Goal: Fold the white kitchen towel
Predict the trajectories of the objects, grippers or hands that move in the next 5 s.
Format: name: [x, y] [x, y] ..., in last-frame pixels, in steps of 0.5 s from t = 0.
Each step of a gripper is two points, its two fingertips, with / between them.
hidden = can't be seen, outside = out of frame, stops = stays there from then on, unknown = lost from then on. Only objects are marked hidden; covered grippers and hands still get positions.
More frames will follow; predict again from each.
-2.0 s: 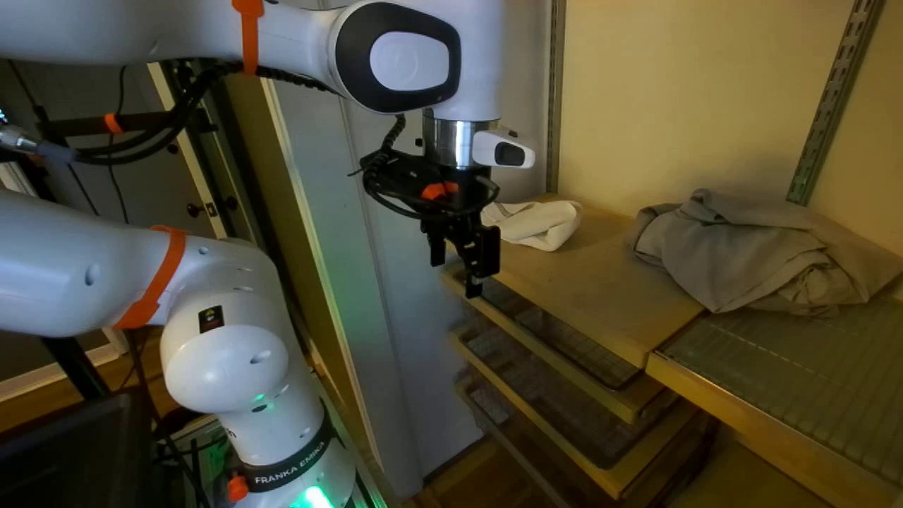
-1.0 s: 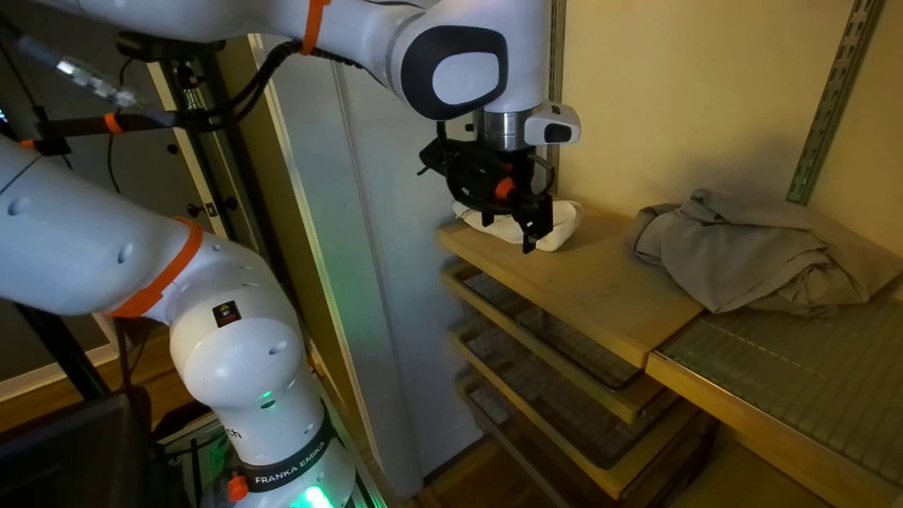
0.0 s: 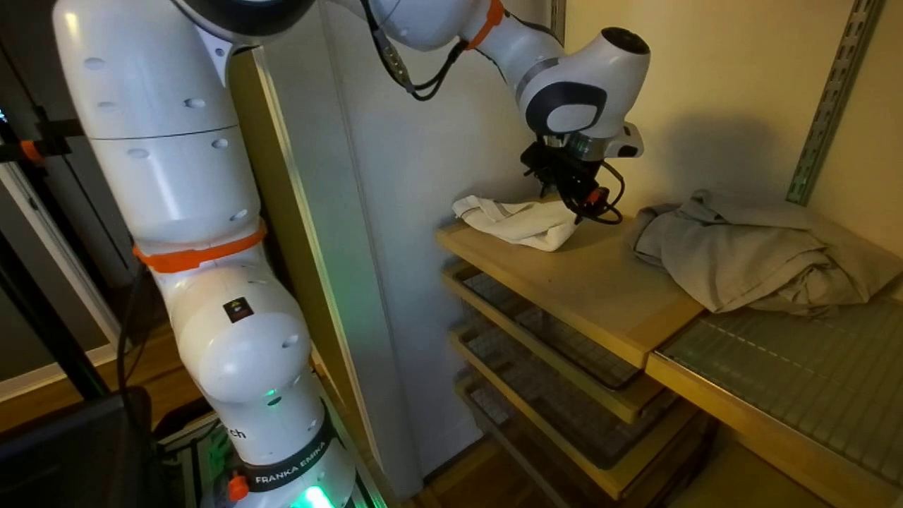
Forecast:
white kitchen towel: [525, 222] [525, 222] [521, 223] [553, 226] [585, 229] [608, 231] [596, 226] [584, 226] [564, 227] stops
gripper: [577, 222]/[544, 199] [573, 234]/[542, 212] [563, 238]/[541, 224] [558, 234]/[551, 228] [606, 236]/[600, 233] [641, 213]/[632, 213] [612, 198]/[605, 200] [574, 212]/[567, 213] [541, 223]/[535, 222] [549, 227]/[531, 221] [557, 195]/[519, 183]

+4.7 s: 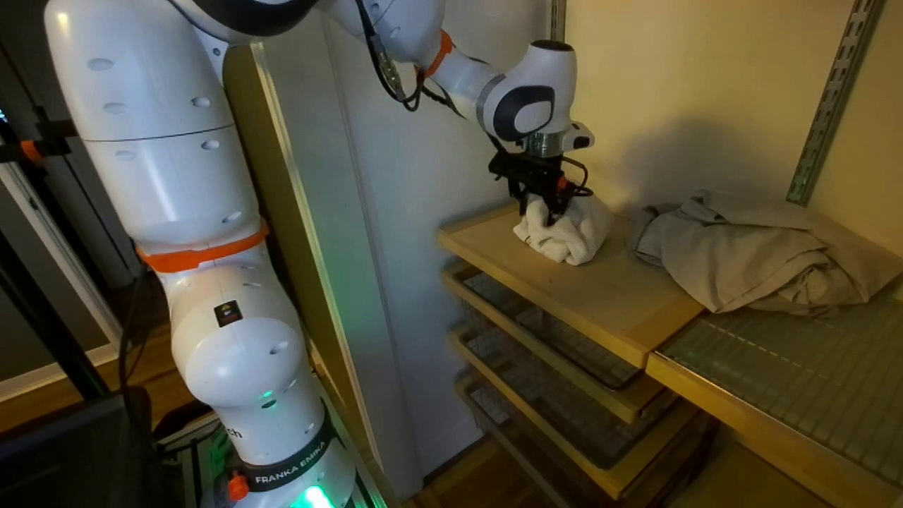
gripper: [550, 224]/[525, 215] [567, 185]/[527, 175] [585, 191]/[542, 190] [590, 186]/[547, 191] [580, 180]/[545, 195] [554, 181]/[528, 198] [543, 205]/[518, 217] [547, 215]/[523, 229] [545, 225]/[520, 237] [551, 215]/[523, 224] [554, 172]/[515, 173]

